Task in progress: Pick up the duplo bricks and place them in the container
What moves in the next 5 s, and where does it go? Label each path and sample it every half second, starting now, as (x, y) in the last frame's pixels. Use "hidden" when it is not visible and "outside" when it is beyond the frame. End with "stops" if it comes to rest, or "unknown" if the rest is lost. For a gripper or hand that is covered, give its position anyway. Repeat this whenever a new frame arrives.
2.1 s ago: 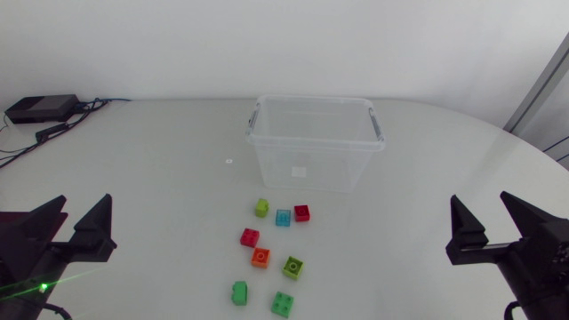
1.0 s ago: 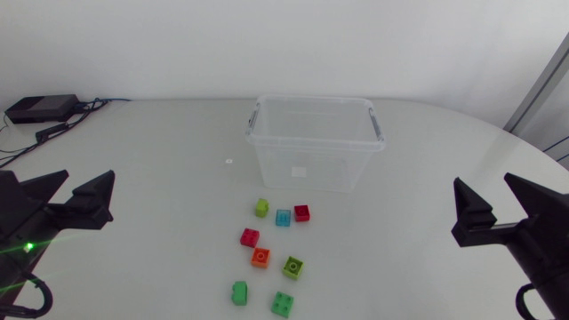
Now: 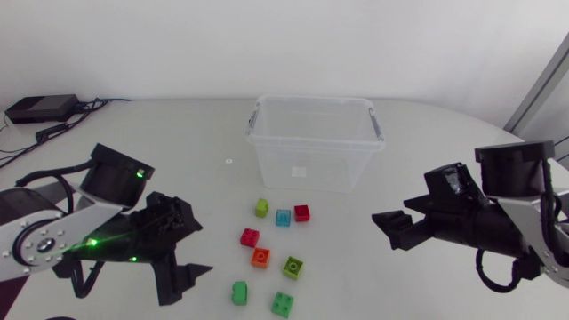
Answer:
green duplo brick: (239, 292) (239, 292) (239, 292) (239, 293) (233, 280) (213, 251) (195, 234) (188, 218) (205, 189) (234, 150) (264, 112)
green duplo brick: (283, 304) (283, 304) (283, 304) (283, 304) (283, 304) (283, 304) (282, 305) hidden hidden hidden (335, 173)
robot's left gripper: (200, 248) (215, 282) (226, 291) (237, 296) (237, 293) (217, 251) (198, 237) (192, 228) (199, 174) (251, 130) (275, 108)
robot's right gripper: (393, 212) (361, 233) (345, 256) (322, 276) (304, 293) (287, 293) (290, 303) (285, 306) (295, 285) (329, 223) (337, 188)

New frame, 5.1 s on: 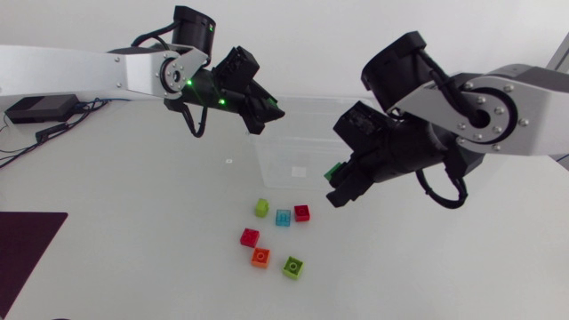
green duplo brick: (270, 104) (276, 156) stops
green duplo brick: (335, 173) (347, 117) (343, 117) (338, 167) (340, 165) (340, 165) (340, 165) (340, 165) (340, 165) (340, 165) hidden
orange duplo brick: (260, 258) (260, 258) (260, 258) (260, 258) (260, 258) (260, 256) (252, 233) (236, 179) (236, 130) (260, 105) (276, 129)
lime green duplo brick: (293, 268) (293, 268) (293, 268) (293, 268) (293, 268) (293, 268) (293, 268) (293, 267) (293, 262) (303, 242) (335, 190)
robot's left gripper: (276, 109) (264, 95) (233, 164) (251, 229) (251, 259) (259, 259) (251, 241) (234, 181) (229, 121) (264, 109) (276, 111)
robot's right gripper: (341, 178) (350, 124) (348, 121) (353, 110) (347, 152) (325, 234) (310, 266) (300, 263) (297, 268) (307, 243) (342, 193)

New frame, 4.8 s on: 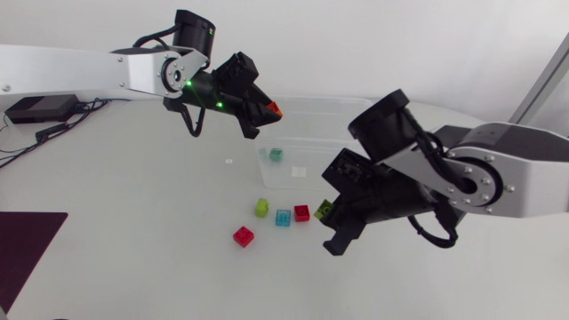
orange duplo brick: (273, 111) (281, 156) (283, 164) stops
lime green duplo brick: (325, 212) (351, 157) (357, 119) (346, 109) hidden hidden hidden hidden (333, 167) stops
red duplo brick: (243, 236) (243, 236) (243, 236) (243, 236) (242, 232) (242, 226) (245, 213) (258, 168) (272, 124) (280, 128) (284, 164)
robot's left gripper: (273, 112) (265, 111) (233, 149) (233, 219) (238, 229) (243, 226) (235, 217) (233, 158) (264, 110) (285, 110) (285, 118)
robot's right gripper: (330, 216) (359, 160) (363, 122) (349, 112) (345, 114) (326, 164) (311, 220) (312, 222) (307, 212) (309, 215) (307, 221)

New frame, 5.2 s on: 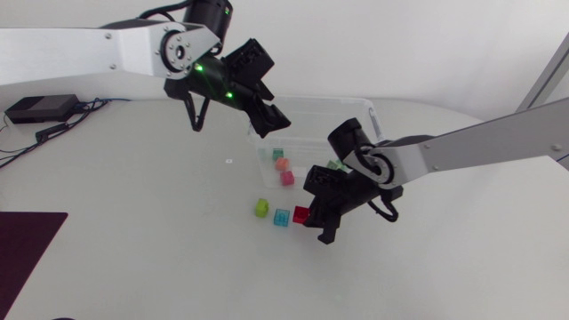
dark red duplo brick: (301, 214) (328, 166) (342, 119) (344, 107) (332, 125) (313, 150) (301, 165) stops
lime green duplo brick: (261, 208) (261, 208) (261, 208) hidden hidden hidden (255, 196) (256, 196) (245, 186) (224, 180) (210, 170)
robot's left gripper: (277, 111) (241, 176) (252, 199) (256, 194) (256, 197) (230, 191) (250, 200) (256, 198) (247, 194) (221, 184) (210, 174)
robot's right gripper: (310, 218) (339, 175) (351, 117) (350, 105) (349, 117) (344, 123) (338, 140) (322, 172) (305, 212) (289, 218) (284, 218)

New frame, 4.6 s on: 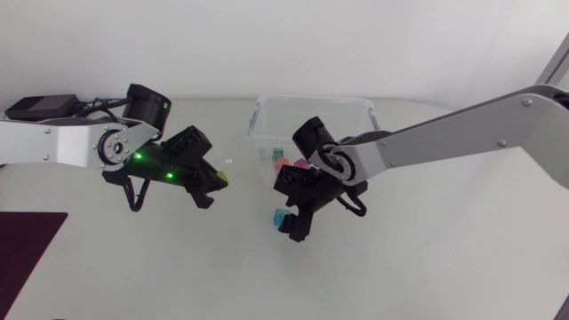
lime green duplo brick: (220, 180) (208, 168) (216, 124) (240, 141) (263, 158) (282, 172) stops
translucent blue duplo brick: (281, 218) (281, 218) (282, 219) (301, 179) (321, 140) (334, 113) (326, 135) (318, 158) (311, 176) stops
robot's left gripper: (219, 182) (208, 171) (216, 126) (252, 105) (271, 112) (255, 122) (208, 124) (164, 128) (119, 134) (83, 142) (64, 158)
robot's right gripper: (287, 217) (284, 218) (283, 220) (297, 190) (326, 148) (341, 105) (346, 93) (341, 98) (400, 82) (463, 94) (501, 133)

